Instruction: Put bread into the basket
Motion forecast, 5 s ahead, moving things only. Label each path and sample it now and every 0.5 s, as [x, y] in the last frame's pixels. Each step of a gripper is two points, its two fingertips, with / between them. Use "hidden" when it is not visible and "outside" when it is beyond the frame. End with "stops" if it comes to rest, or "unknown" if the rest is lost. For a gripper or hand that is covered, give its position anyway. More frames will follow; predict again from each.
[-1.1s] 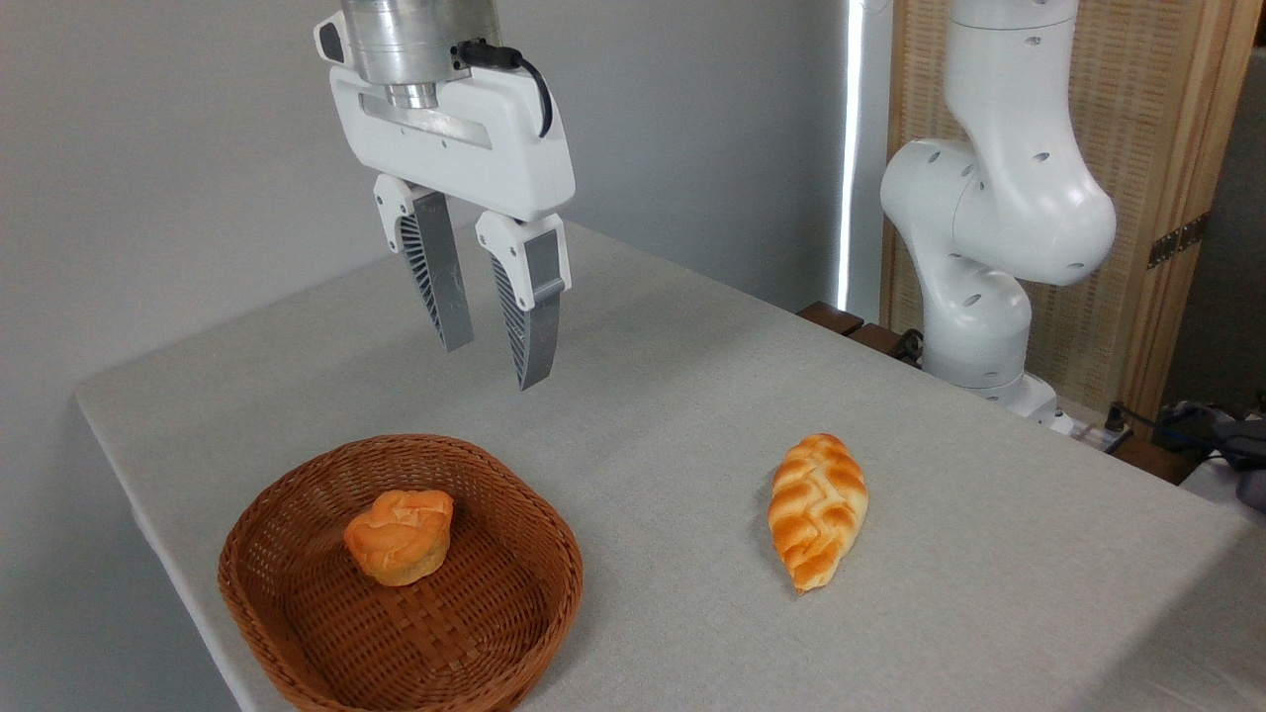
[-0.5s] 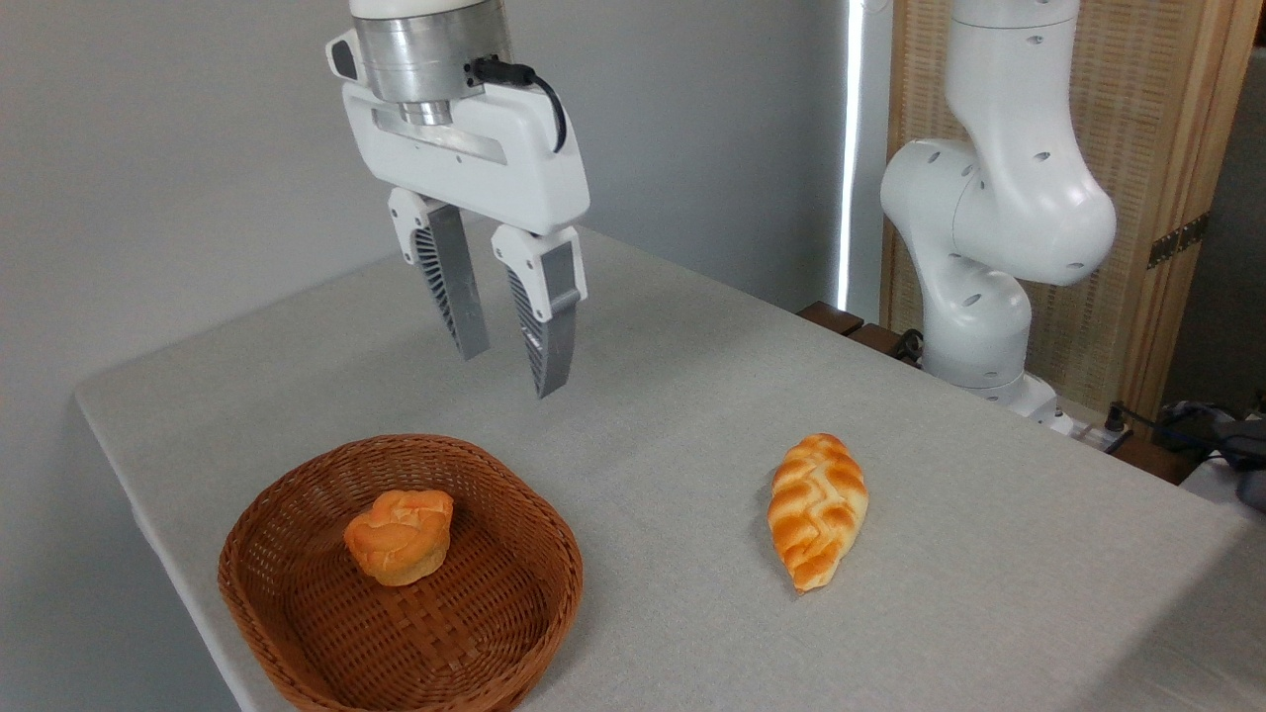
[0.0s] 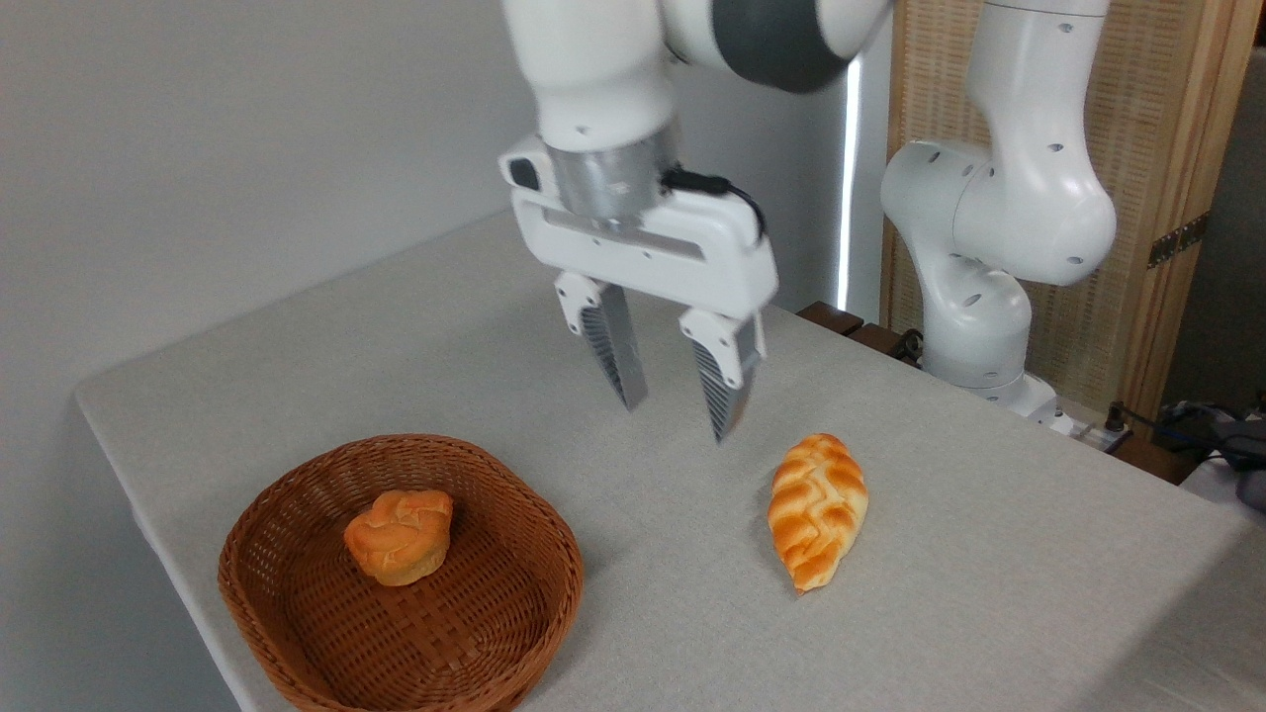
braided bread loaf: [817, 508] [817, 508] [814, 506] [802, 497] [795, 492] [801, 500] [792, 500] [753, 484] [579, 436] [405, 515] [423, 549]
robot gripper: [635, 407]/[722, 441] [718, 465]/[821, 497] [770, 491]/[879, 515] [762, 494]/[859, 518] [754, 494]/[853, 518] [752, 492]/[849, 516] [760, 492]/[833, 513] [738, 474]/[790, 492] [574, 420]/[623, 441] [394, 487]/[445, 515] [398, 451]/[456, 492]

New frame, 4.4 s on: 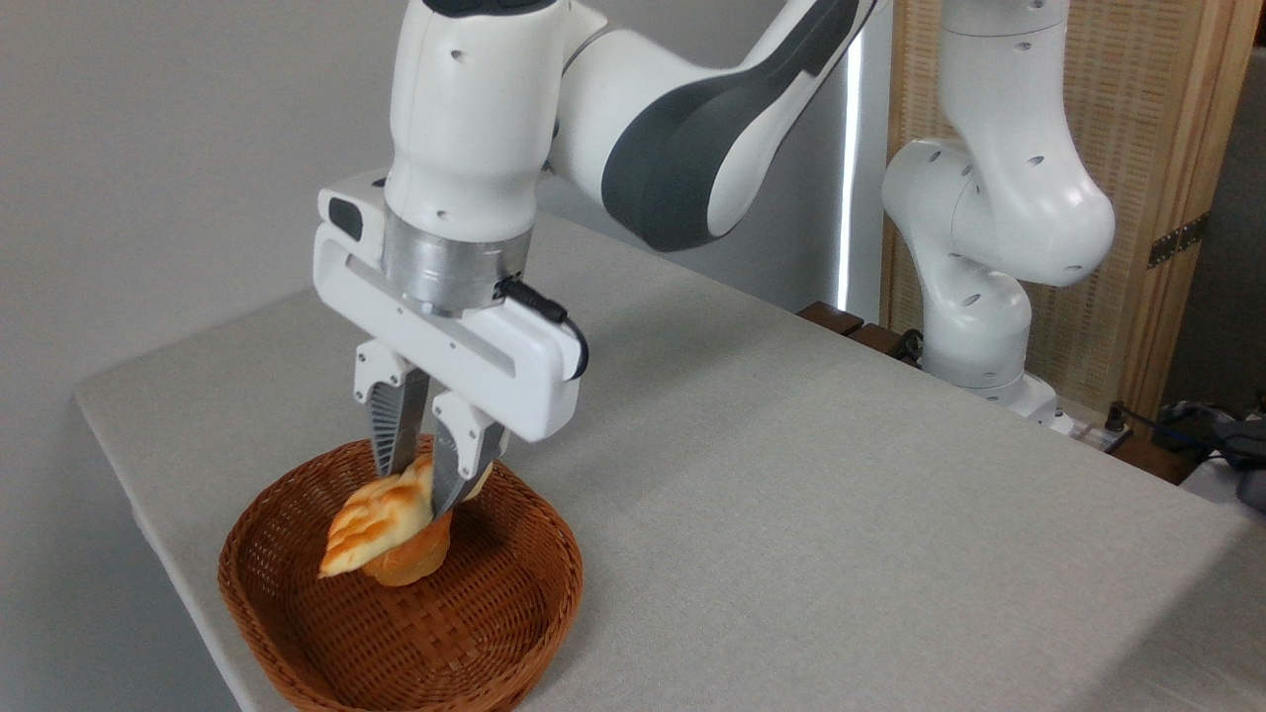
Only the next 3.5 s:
braided bread loaf: [402, 508] [419, 543] [437, 577] [455, 611] stops
robot gripper: [394, 494]/[443, 520] [398, 458]/[454, 496] [402, 422]/[464, 473] [405, 386]/[475, 449] [453, 290]/[523, 340] [483, 301]/[551, 339] [470, 311]/[538, 349] [457, 312]/[524, 352]

